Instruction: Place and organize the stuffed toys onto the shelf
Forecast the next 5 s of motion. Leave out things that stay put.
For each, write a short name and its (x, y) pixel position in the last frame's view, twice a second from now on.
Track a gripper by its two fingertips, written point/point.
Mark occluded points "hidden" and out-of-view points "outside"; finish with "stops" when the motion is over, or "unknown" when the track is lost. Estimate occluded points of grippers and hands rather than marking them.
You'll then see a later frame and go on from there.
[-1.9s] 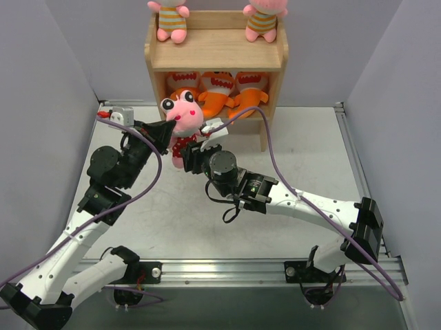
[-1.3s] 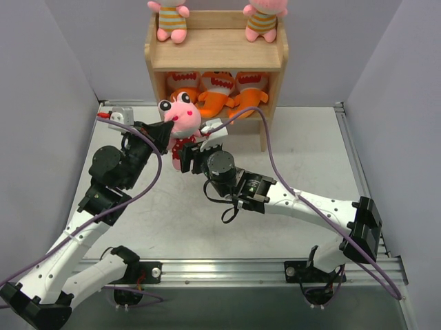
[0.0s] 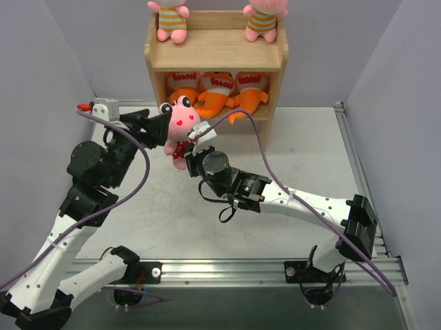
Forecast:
pink frog plush in red polka-dot dress: (183, 129) (186, 104) (217, 37) (217, 27) (217, 18) (218, 14) (222, 14) (221, 17) (223, 20) (220, 22) (227, 19)
robot's left gripper: (148, 108)/(169, 111) (95, 109)/(123, 104) (114, 154)/(139, 149) (119, 168)/(144, 165) (122, 168)/(148, 167) (124, 169)/(150, 167) stops
robot's right gripper: (185, 151)/(186, 151) (191, 127)/(191, 127) (215, 66)/(215, 66) (217, 45)/(217, 45) (214, 32)/(214, 32) (214, 27)/(214, 27) (214, 28)/(215, 28) (212, 29)/(217, 29) (213, 32)/(214, 32) (213, 36)/(213, 36) (217, 34)/(217, 34)

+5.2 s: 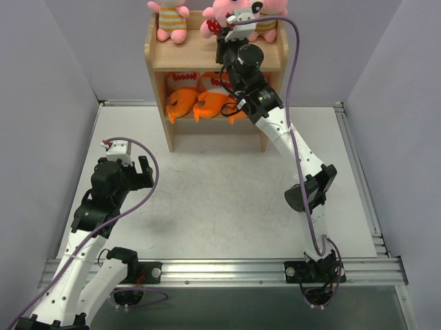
pink frog plush in red polka-dot dress: (231, 16) (223, 23) (220, 27) (221, 28) (221, 29) (221, 29) (225, 26) (246, 32) (260, 40) (262, 49) (265, 57)
robot's left gripper: (126, 169)/(151, 168) (127, 169)/(152, 168) (131, 163)/(156, 164) (144, 63)/(171, 78) (178, 31)/(197, 58) (188, 18)/(203, 41) (201, 18)/(210, 31) (200, 13)/(207, 20) (195, 38)/(211, 55) (187, 51)/(206, 70) (192, 83)/(211, 100)
robot's right gripper: (218, 34)/(218, 34) (216, 44)/(219, 44) (211, 52)/(221, 49) (213, 53)/(224, 51) (210, 54)/(221, 52) (210, 55)/(220, 53) (210, 58)/(221, 55) (224, 62)/(236, 59) (226, 65)/(238, 62) (231, 80)/(244, 75) (238, 99)/(260, 98)

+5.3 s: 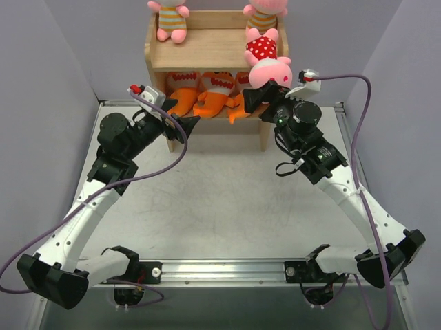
pink frog plush in red polka-dot dress: (267, 63) (259, 72) (248, 81) (235, 128) (223, 152) (222, 153) (222, 155) (222, 155) (222, 153) (229, 139) (231, 82)
robot's left gripper: (178, 100)/(199, 116) (170, 112)/(192, 127) (174, 112)/(193, 133) (176, 119)/(191, 146) (186, 121)/(198, 148) (187, 128)/(194, 154) (196, 137)/(199, 154) (197, 149)/(197, 154) (196, 152)/(196, 152) (196, 128)/(196, 128) (195, 79)/(195, 79)
robot's right gripper: (247, 90)/(268, 96) (259, 92)/(260, 92) (256, 109)/(257, 109) (254, 145)/(255, 145) (248, 161)/(248, 160) (249, 161)/(249, 160) (247, 163)/(248, 162) (248, 162)/(248, 161) (248, 167)/(256, 152) (265, 166)/(287, 140) (283, 160)/(310, 137)

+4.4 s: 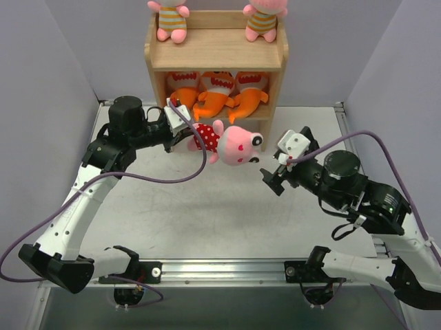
pink frog plush in red polka-dot dress: (227, 143) (232, 95) (222, 24) (211, 2) (215, 1) (217, 2) (218, 3) (216, 5) stops
robot's left gripper: (195, 131)/(195, 131) (196, 88)/(196, 88) (191, 37)/(191, 37) (194, 18)/(194, 18) (203, 14)/(204, 14) (209, 22)/(209, 21) (210, 25)/(210, 25) (208, 27)/(208, 27) (209, 28)/(209, 28) (208, 31)/(208, 30) (207, 32)/(208, 31)
robot's right gripper: (262, 167)/(283, 141) (283, 160)/(310, 137) (282, 161)/(309, 139) (279, 161)/(306, 140) (282, 160)/(309, 139) (294, 161)/(323, 141) (298, 162)/(328, 142) (299, 162)/(329, 143) (302, 164)/(332, 144) (305, 165)/(335, 145) (310, 166)/(340, 146)

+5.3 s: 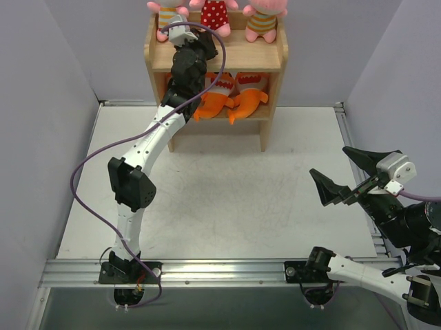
robot's left gripper: (206, 33)/(209, 31) (207, 33)/(210, 32) (205, 34)/(215, 30) (201, 35)/(219, 27) (197, 30)/(220, 24) (198, 17)/(220, 16) (208, 36)/(222, 36) (203, 36)/(216, 35) (202, 37)/(220, 35) (202, 33)/(223, 32) (200, 33)/(224, 33)

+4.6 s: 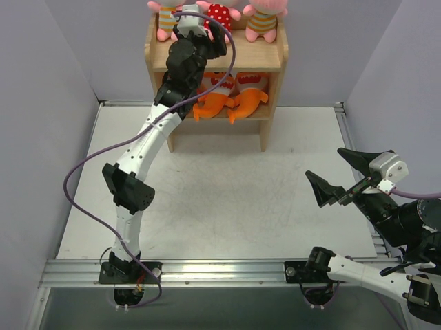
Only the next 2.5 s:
robot's left gripper: (201, 30)/(223, 29) (196, 37)/(222, 37) (139, 81)/(172, 82) (90, 155)/(122, 151) (87, 172)/(118, 166) (85, 171)/(115, 163)
robot's right gripper: (307, 168)/(335, 148) (304, 168)/(333, 148) (290, 167)/(320, 150) (308, 165)/(341, 161) (321, 167)/(352, 169) (320, 167)/(352, 169)

